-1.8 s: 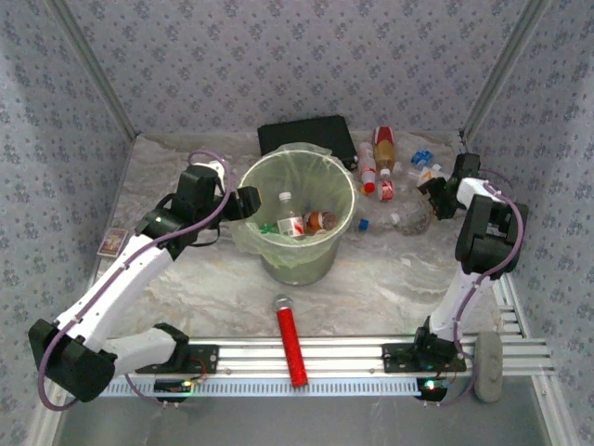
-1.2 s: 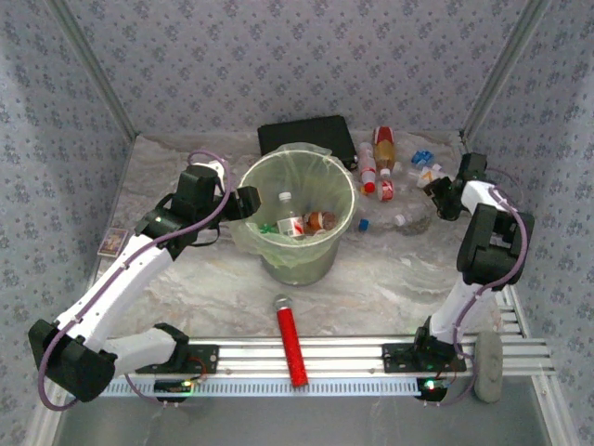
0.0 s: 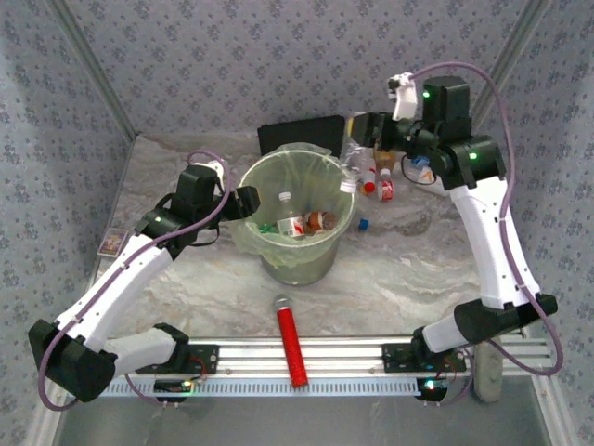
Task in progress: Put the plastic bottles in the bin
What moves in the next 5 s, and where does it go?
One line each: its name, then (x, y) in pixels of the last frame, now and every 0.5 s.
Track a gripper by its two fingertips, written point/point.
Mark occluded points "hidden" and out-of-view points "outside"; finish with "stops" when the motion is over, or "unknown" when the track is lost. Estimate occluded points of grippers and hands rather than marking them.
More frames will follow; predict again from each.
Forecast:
clear bottle with white cap: (354, 151) (300, 200) (296, 218) (291, 225) stops
right gripper: (352, 136)/(349, 124) (286, 180)/(280, 170) (281, 206)/(276, 196) (273, 220)/(266, 209) (271, 211)/(265, 198) (278, 196)/(272, 180) (332, 168)/(329, 150) (394, 165)/(390, 150) (428, 182)/(421, 164) (427, 185)/(425, 164) (428, 189)/(430, 167)

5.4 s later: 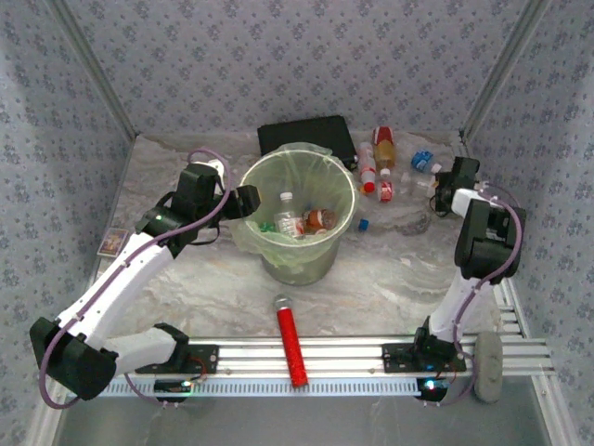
bottle with white and orange label: (433, 189) (447, 173) (398, 137) (340, 135) (300, 178) (300, 203) (305, 211) stops
right gripper: (433, 192)/(436, 177) (449, 177)/(447, 164) (400, 144)/(398, 132) (342, 142)/(339, 130) (298, 182)/(294, 170) (290, 204)/(284, 191) (286, 206)/(279, 191) (307, 190)/(303, 172) (346, 160)/(345, 140) (400, 148)/(395, 132) (414, 161)/(412, 140)

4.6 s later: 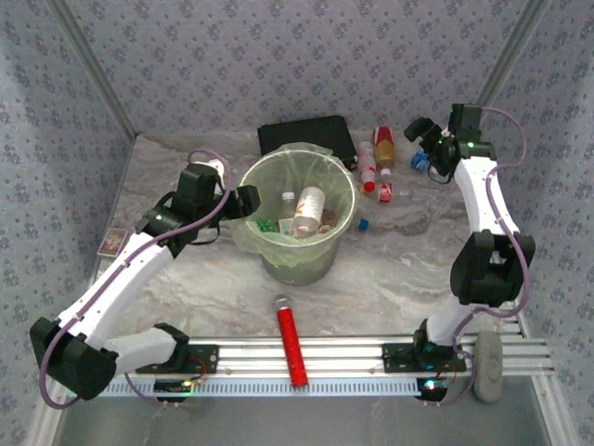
water bottle with blue label: (418, 157) (418, 157) (418, 157) (421, 156) (426, 156) (416, 150) (376, 136) (335, 121) (311, 167) (318, 195) (320, 203)
right gripper: (411, 146)/(406, 131) (415, 164)/(414, 142) (412, 169)/(415, 148) (414, 165)/(418, 147) (419, 163)/(423, 147) (410, 157)/(412, 142) (374, 144)/(373, 129) (338, 130)/(334, 117) (311, 177)/(305, 163) (307, 202)/(301, 187) (300, 203)/(291, 186)

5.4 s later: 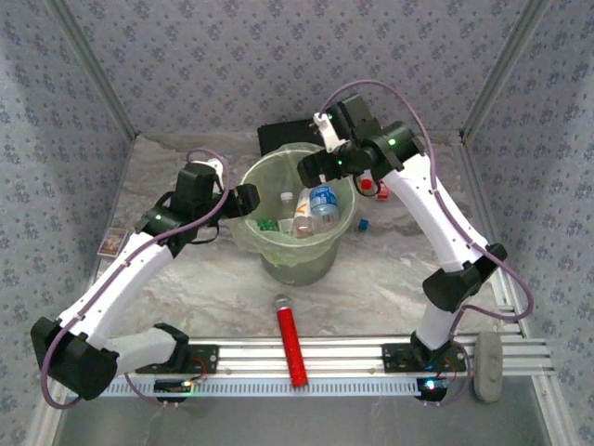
bottle with red and gold label: hidden (386, 151) (386, 151) (386, 151) (385, 151) (388, 151) (395, 148) (405, 116) (361, 111) (299, 152) (291, 198)
right gripper: (306, 185)/(299, 167) (358, 151)/(359, 130) (375, 146)/(369, 134) (386, 145)/(370, 136) (391, 150)/(370, 140) (394, 154)/(376, 144) (397, 152)/(386, 145) (403, 123)/(394, 114) (358, 120)/(354, 109) (302, 162)/(297, 150) (291, 203)/(284, 190)

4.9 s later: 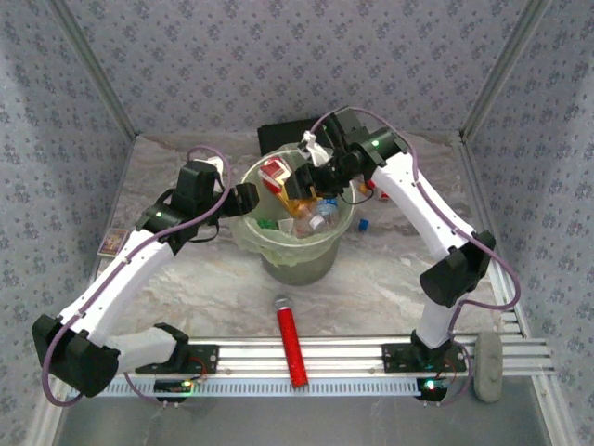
bottle with red and gold label: (291, 192) (284, 207) (279, 209) stops
right gripper: (291, 197)/(285, 185) (289, 205)/(283, 189) (285, 211)/(278, 196) (283, 212)/(277, 197) (326, 182)/(324, 165) (354, 177)/(349, 159) (354, 186)/(345, 170) (351, 190)/(339, 173) stops

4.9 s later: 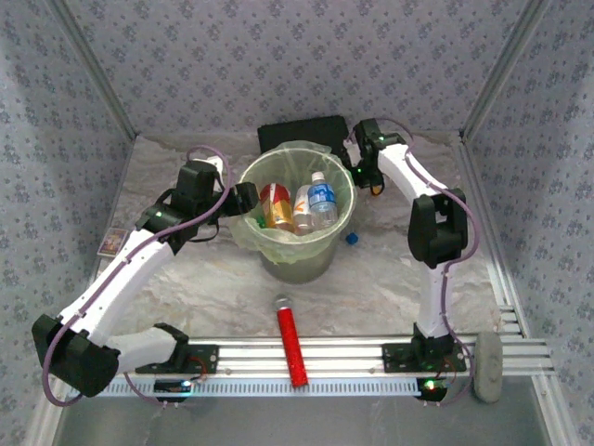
square clear bottle with cream label: hidden hidden (355, 186) (373, 162) (335, 157) (305, 182) (302, 206) stops
right gripper: (353, 186)/(341, 174) (348, 190)/(337, 181) (354, 181)/(345, 170) (364, 162)/(359, 150) (325, 164)/(320, 151) (294, 182)/(288, 169) (291, 197)/(285, 183) (293, 198)/(288, 182) (299, 192)/(294, 175) (348, 174)/(347, 156) (354, 202)/(354, 184)

